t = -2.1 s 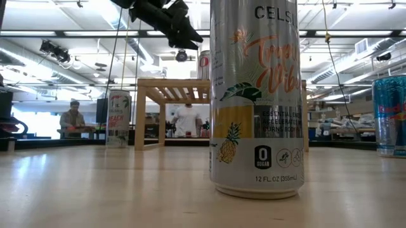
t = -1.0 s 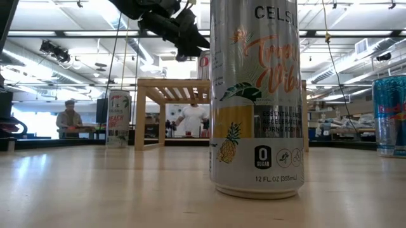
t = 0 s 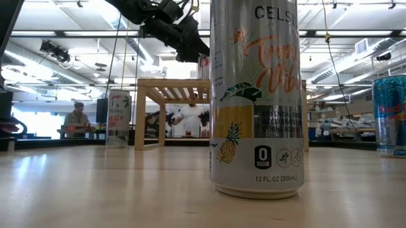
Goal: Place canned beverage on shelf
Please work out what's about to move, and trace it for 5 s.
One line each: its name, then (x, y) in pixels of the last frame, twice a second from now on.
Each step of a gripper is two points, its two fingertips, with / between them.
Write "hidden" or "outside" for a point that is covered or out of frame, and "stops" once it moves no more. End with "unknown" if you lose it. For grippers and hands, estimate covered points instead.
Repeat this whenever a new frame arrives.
left gripper: (205, 61)/(215, 55) (205, 61)/(214, 55) (205, 61)/(213, 55) (204, 60)/(212, 55) (203, 60)/(210, 55) (202, 61)/(208, 55) stops

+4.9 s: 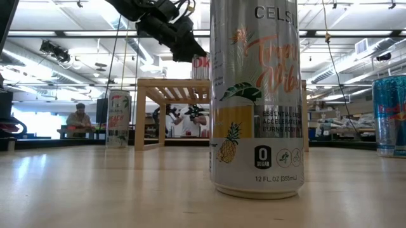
left gripper: (200, 61)/(207, 56) (199, 63)/(206, 57) (199, 60)/(206, 53) (199, 60)/(206, 54) (199, 60)/(206, 54) (198, 63)/(205, 56) (192, 53)/(198, 45) (182, 34)/(188, 21) (179, 34)/(183, 20) (167, 47)/(172, 34) (149, 63)/(155, 53)

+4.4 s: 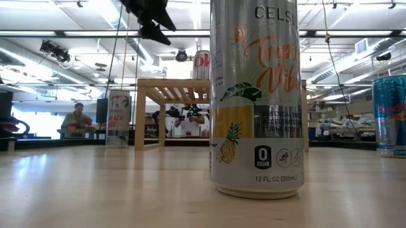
Celsius Peach Vibe can: (119, 119) (119, 119) (119, 119) (119, 119) (119, 119) (119, 119) (119, 119) (122, 105) (128, 77) (136, 45) (155, 46)
left gripper: (171, 44)/(176, 30) (153, 59)/(159, 49) (134, 75)/(142, 67) (119, 90)/(127, 86) (117, 100)/(124, 97) (116, 108)/(122, 107) (116, 108)/(121, 107) (118, 95)/(124, 93) (123, 68)/(130, 65) (127, 37)/(137, 32) (146, 39)/(157, 34)

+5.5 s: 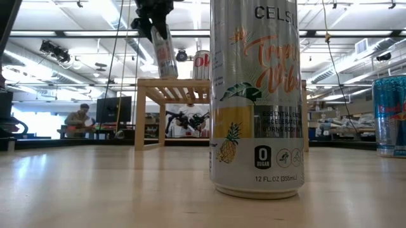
Celsius Peach Vibe can: (164, 53) (166, 56) (166, 58) (167, 57) (168, 58) stops
left gripper: (155, 45)/(166, 40) (157, 50)/(168, 46) (158, 53)/(169, 48) (159, 53)/(170, 48) (160, 53)/(172, 50) (160, 54)/(173, 52) (160, 55)/(173, 54) stops

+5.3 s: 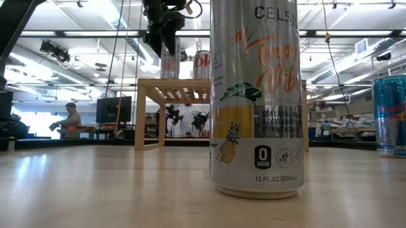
left gripper: (160, 59)/(174, 57) (152, 41)/(161, 33) (136, 15)/(146, 16) (128, 2)/(138, 4) outside outside outside outside outside outside outside

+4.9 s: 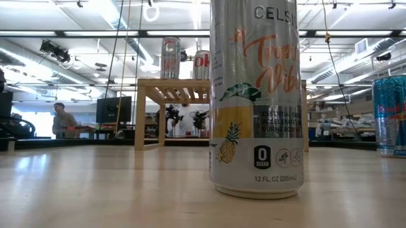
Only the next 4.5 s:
Celsius Tropical Vibe can: (256, 79) (256, 79) (254, 79) (250, 62) (255, 34) (265, 23) (271, 37) (273, 49) (270, 54) (271, 54)
right gripper: outside outside outside outside outside outside (267, 22)/(278, 29) (269, 35)/(280, 40) (266, 44)/(277, 46) (266, 43)/(278, 46)

